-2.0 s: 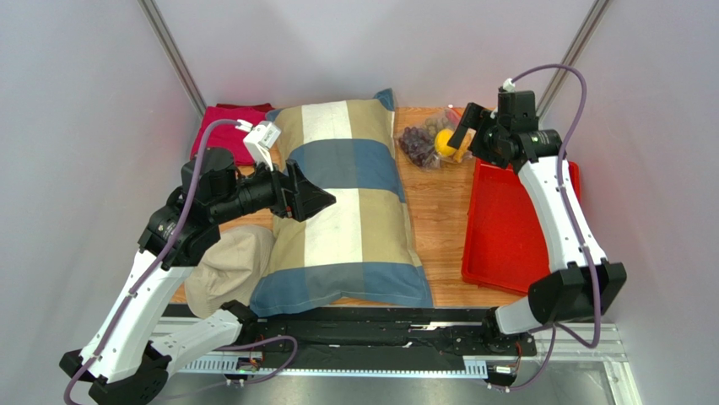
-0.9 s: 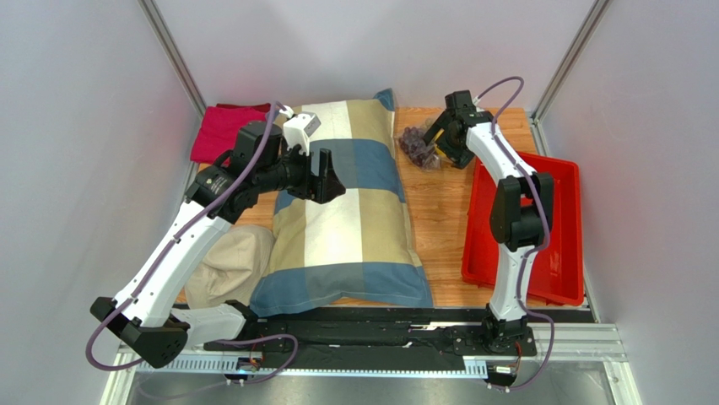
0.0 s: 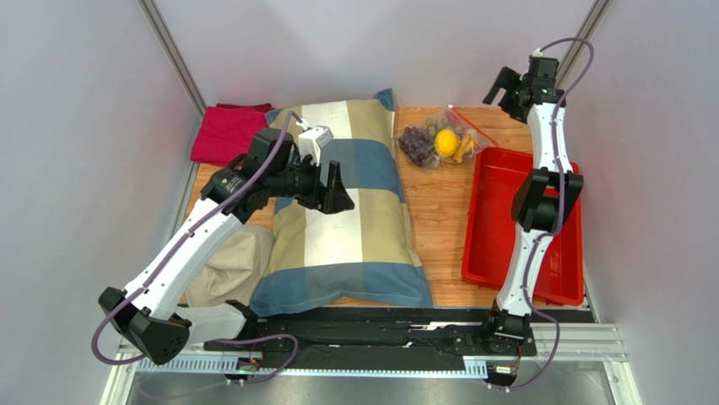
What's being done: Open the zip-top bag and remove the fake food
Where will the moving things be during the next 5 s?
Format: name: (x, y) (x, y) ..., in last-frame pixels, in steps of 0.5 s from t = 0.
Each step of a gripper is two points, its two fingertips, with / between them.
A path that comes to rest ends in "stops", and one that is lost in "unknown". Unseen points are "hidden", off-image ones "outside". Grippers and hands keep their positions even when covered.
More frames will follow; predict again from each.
clear zip-top bag of fake food: (442, 140) (442, 140) (436, 138) (438, 147) (433, 171) (432, 174) (438, 174) (442, 171) (439, 172) (437, 178) (436, 187)
red chili pepper: hidden hidden hidden (452, 131) hidden hidden (449, 170) (449, 171) (446, 171) (443, 178) (440, 187)
yellow-orange ginger root: (464, 147) (464, 147) (456, 139) hidden hidden hidden (433, 186) (432, 187) (428, 188) (429, 197) (432, 208)
robot's left gripper: (332, 197)/(353, 205) (332, 200)/(353, 206) (359, 172)/(383, 179) (417, 132)/(441, 143) (444, 136)/(468, 154) (452, 150)/(452, 150) (445, 159)/(445, 159) (443, 154)/(443, 154) (445, 160)/(445, 160) (440, 127)/(461, 144) (441, 144)/(456, 155)
robot's right gripper: (485, 102)/(510, 116) (473, 132)/(482, 138) (466, 129)/(466, 129) (463, 123)/(463, 123) (446, 144)/(447, 144) (450, 149)/(450, 149) (462, 129)/(481, 148) (478, 145)/(496, 164) (481, 152)/(481, 152) (461, 133)/(461, 133) (454, 135)/(454, 135)

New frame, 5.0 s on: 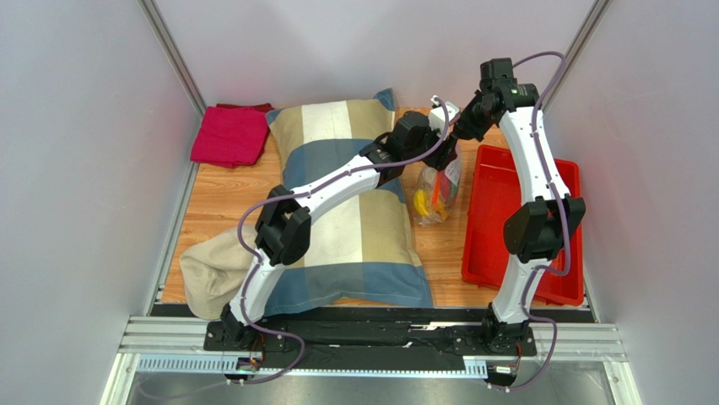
red chili pepper: (439, 187) (433, 182) (428, 184) (427, 184) (426, 184) (423, 187) (421, 190) stops
yellow-orange ginger root: (433, 209) (420, 201) (413, 195) (411, 194) (411, 193) (408, 196) stops
robot's left gripper: (443, 145)/(455, 155) (444, 149)/(444, 149) (444, 153)/(444, 153) (449, 154)/(449, 154) (449, 153)/(449, 153) (443, 140)/(452, 146) (458, 128)/(465, 134) (461, 134)/(463, 136) (462, 137)/(464, 139) (464, 141)/(464, 141) (460, 145)/(460, 145)
robot's right gripper: (454, 135)/(454, 135) (468, 113)/(488, 130) (473, 131)/(485, 132) (472, 138)/(478, 132) (458, 145)/(460, 141) (457, 145)/(457, 145) (454, 149)/(454, 149) (454, 150)/(454, 150) stops

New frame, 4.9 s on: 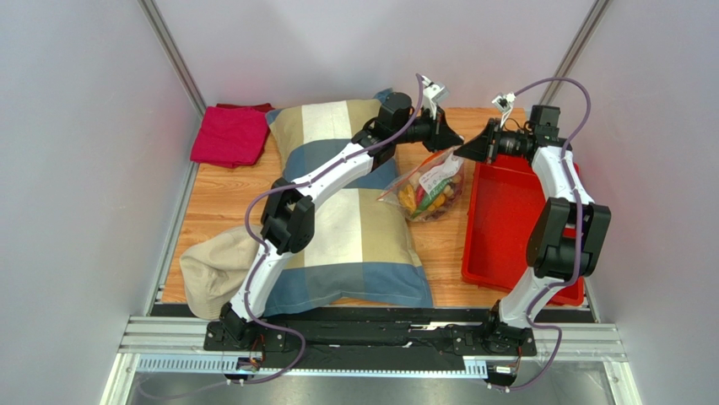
clear zip-top bag of fake food: (428, 186) (426, 188) (436, 184) (443, 182) (451, 182) (448, 182) (447, 186) (446, 190) (445, 195) stops
red chili pepper: (421, 193) (419, 195) (425, 184) (438, 183) (446, 180) (442, 179) (440, 182) (439, 186) (437, 189) stops
robot's left gripper: (463, 142)/(463, 142) (457, 147)/(457, 147) (447, 162)/(447, 162) (424, 193)/(424, 193) (441, 206)/(441, 206) (441, 210)/(441, 210) (442, 209)/(442, 209) (443, 210)/(443, 210) (437, 164)/(447, 167) (420, 161)/(435, 163) (426, 171)/(426, 171)
robot's right gripper: (454, 152)/(454, 152) (452, 153)/(452, 153) (465, 146)/(465, 146) (463, 132)/(463, 132) (459, 142)/(459, 142) (459, 148)/(486, 166) (454, 152)/(466, 158) (448, 160)/(449, 160) (442, 166)/(442, 166) stops

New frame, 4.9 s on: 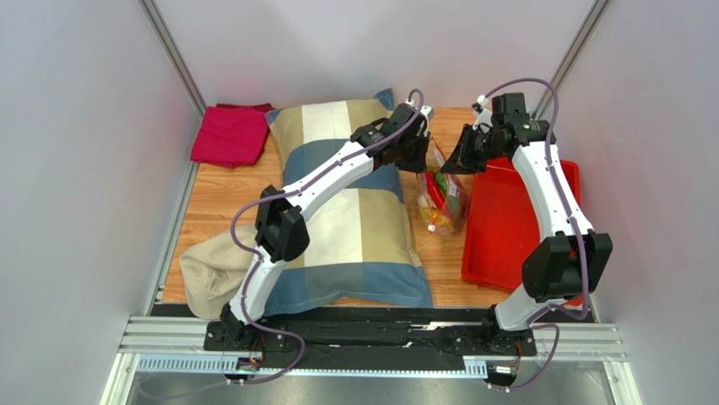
red chili pepper: (435, 191) (446, 197) (450, 201) (452, 205) (453, 208) (453, 210) (474, 171) (507, 231) (520, 238) stops
robot's left gripper: (426, 171)/(426, 171) (440, 172)/(440, 172) (451, 166)/(451, 166) (449, 171)/(449, 171) stops
robot's right gripper: (442, 171)/(442, 171) (459, 171)/(472, 174) (461, 164)/(466, 165) (447, 188)/(453, 189) (441, 195)/(454, 197) (442, 198)/(448, 199) (463, 152)/(471, 153) (507, 210)/(514, 213) (495, 192)/(521, 201) (452, 183)/(458, 184) (432, 198)/(447, 203)

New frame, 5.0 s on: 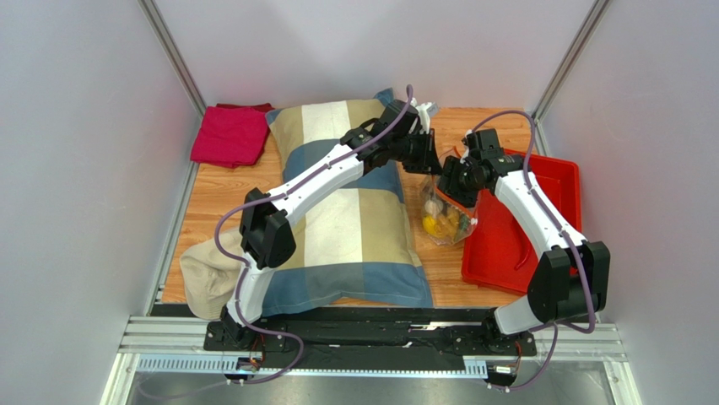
pale garlic bulb: (433, 208) (434, 213) hidden (516, 217) (506, 273) stops
robot's right gripper: (432, 199)/(447, 204) (429, 208)/(437, 212) (458, 173)/(464, 175) (512, 209)/(522, 212) (490, 183)/(523, 193) (447, 191)/(457, 193) (443, 206)/(458, 209) (444, 214)/(459, 216) (449, 214)/(451, 214) (443, 208)/(445, 208) (450, 204)/(451, 204)

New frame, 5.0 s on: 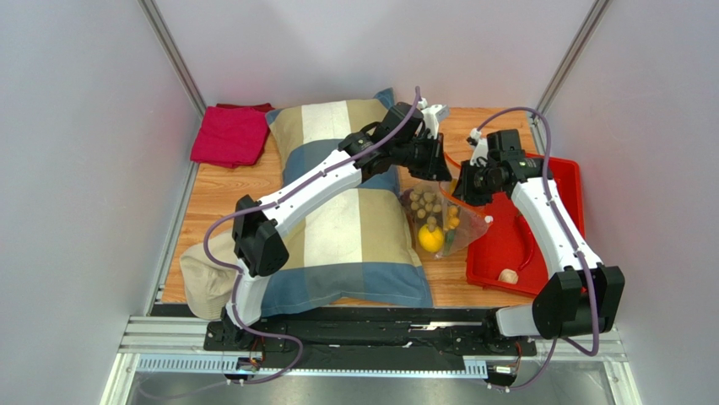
yellow-orange ginger root: (453, 214) (446, 195) (480, 175) (513, 251) (504, 251) stops
robot's left gripper: (450, 177)/(450, 177) (436, 181)/(436, 181) (435, 181)/(435, 181) (436, 182)/(436, 182) (438, 182)/(438, 182) (441, 182)/(441, 182) (444, 181)/(444, 181) (445, 185)/(445, 185) (445, 187)/(445, 187) (457, 178)/(457, 178) (438, 180)/(438, 180)
robot's right gripper: (450, 204)/(451, 204) (437, 205)/(438, 205) (484, 159)/(486, 159) (512, 243)/(525, 247) (469, 176)/(484, 179) (439, 204)/(442, 204) (444, 213)/(455, 214) (445, 226)/(462, 226) (443, 219)/(451, 219) (444, 208)/(452, 208) (445, 215)/(453, 215)

